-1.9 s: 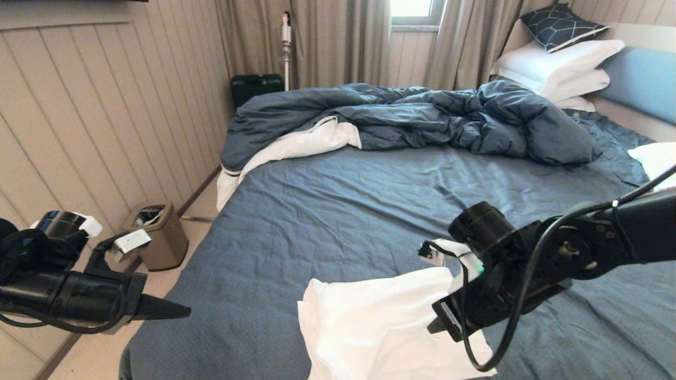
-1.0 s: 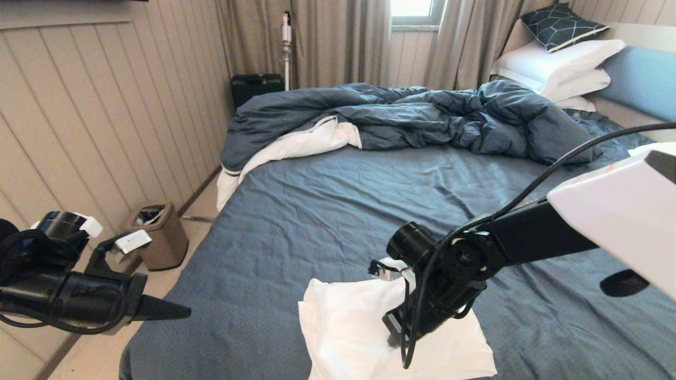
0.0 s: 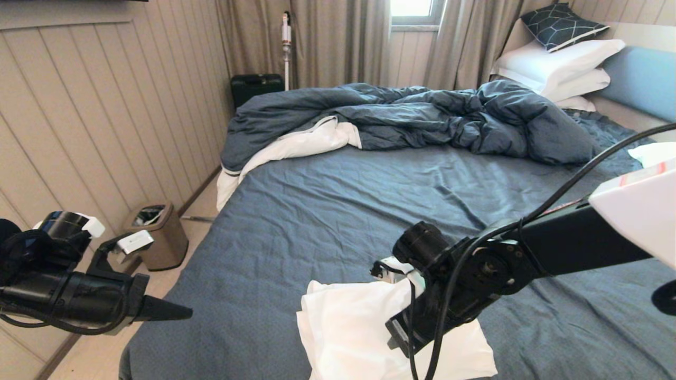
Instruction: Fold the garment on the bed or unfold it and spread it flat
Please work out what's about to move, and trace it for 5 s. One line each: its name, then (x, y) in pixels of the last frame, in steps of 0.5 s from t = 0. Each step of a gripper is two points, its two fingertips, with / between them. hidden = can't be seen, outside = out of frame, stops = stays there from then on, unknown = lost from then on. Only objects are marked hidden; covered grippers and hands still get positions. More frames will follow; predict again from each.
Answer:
robot's left gripper: (189, 317)/(189, 317) (189, 317)/(189, 316) (175, 309)/(175, 308) (104, 347)/(104, 348) outside outside outside outside outside outside outside
robot's right gripper: (391, 349)/(392, 348) (364, 339)/(365, 338) (408, 297)/(409, 297) (554, 305)/(555, 304) outside outside outside outside outside outside outside

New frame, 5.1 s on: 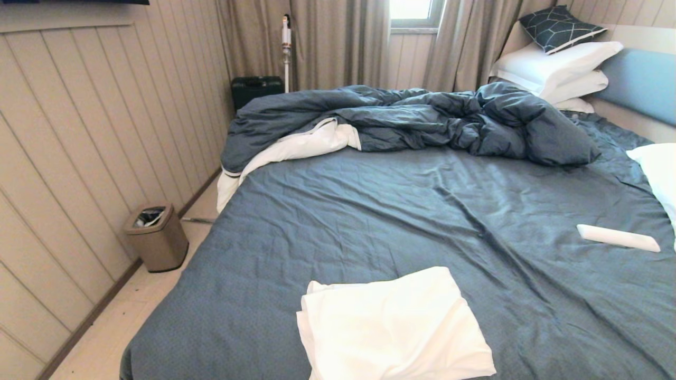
robot's right gripper: outside outside outside outside outside outside (550, 157)/(552, 157) (393, 239)/(395, 238) (345, 291)/(353, 286) (304, 304)/(336, 285) (296, 316)/(337, 291)

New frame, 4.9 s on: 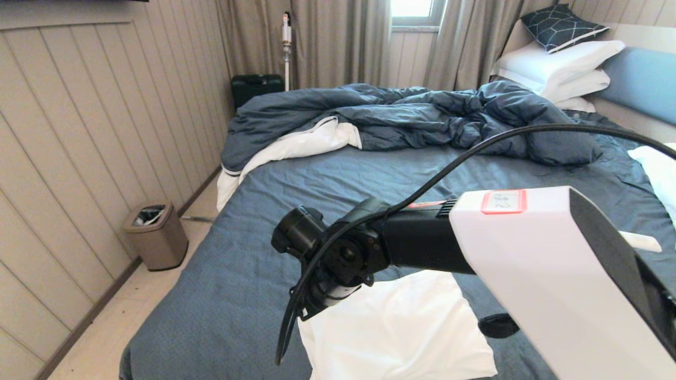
white T-shirt: (392, 332) (392, 332) (392, 332) (392, 332) (392, 332) (393, 330) (396, 326) (407, 321) (428, 319) (439, 321) (444, 324)
robot's right gripper: (296, 314)/(336, 290) (296, 318)/(340, 291) (295, 311)/(340, 286) (297, 310)/(340, 288) (317, 302)/(324, 299) (327, 294)/(328, 293) (379, 254)/(380, 254) (473, 235)/(475, 235) (549, 243)/(551, 244) (576, 259)/(577, 259) (588, 281)/(590, 282)

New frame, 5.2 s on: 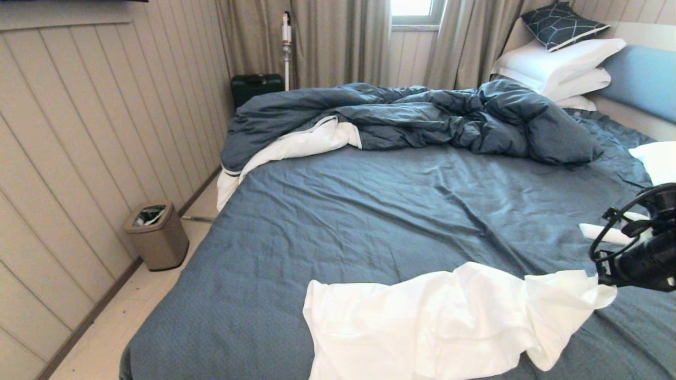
robot's right gripper: (596, 285)/(597, 285) (616, 272)/(618, 272) (612, 272)/(613, 272) (599, 269)/(631, 273) (607, 263)/(653, 272) (544, 258)/(594, 262) (564, 263)/(583, 263) (569, 274)/(593, 274) (558, 282)/(606, 282) (557, 286)/(613, 288) (572, 291)/(602, 292)

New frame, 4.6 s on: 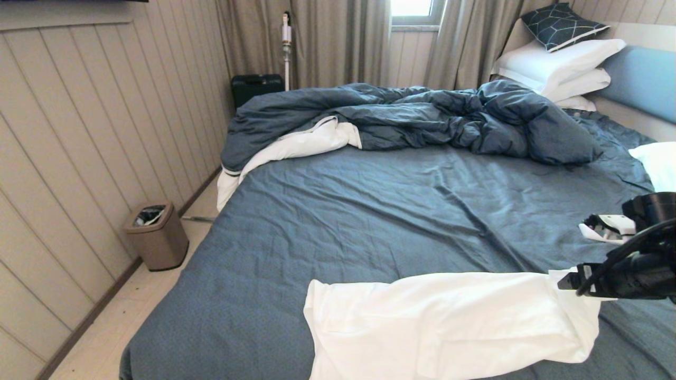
white T-shirt: (453, 324) (455, 325) (462, 327) (469, 329) (475, 331) (480, 332) stops
robot's right gripper: (556, 286)/(613, 289) (579, 293)/(600, 294) (631, 325)/(633, 325) (650, 349)/(653, 349) (667, 353)/(670, 354) (650, 366)/(669, 370) (657, 342)/outside (645, 304)/outside (608, 296)/(637, 306) (541, 319)/(543, 319) (474, 373)/(475, 373)

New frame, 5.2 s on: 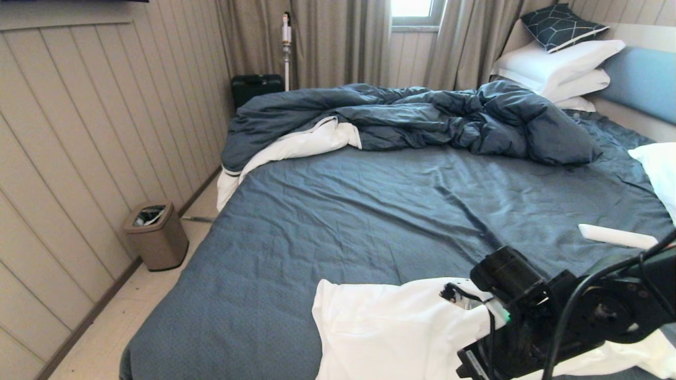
white T-shirt: (482, 332) (482, 332) (482, 332) (482, 332) (482, 332) (481, 332) (481, 332) (480, 332) (474, 327) (466, 321) (462, 318)
robot's right gripper: (459, 373)/(461, 372) outside/(453, 378) outside outside outside outside outside (397, 376)/(399, 375) (395, 285)/(397, 285) (381, 239)/(383, 239) (386, 210)/(387, 209)

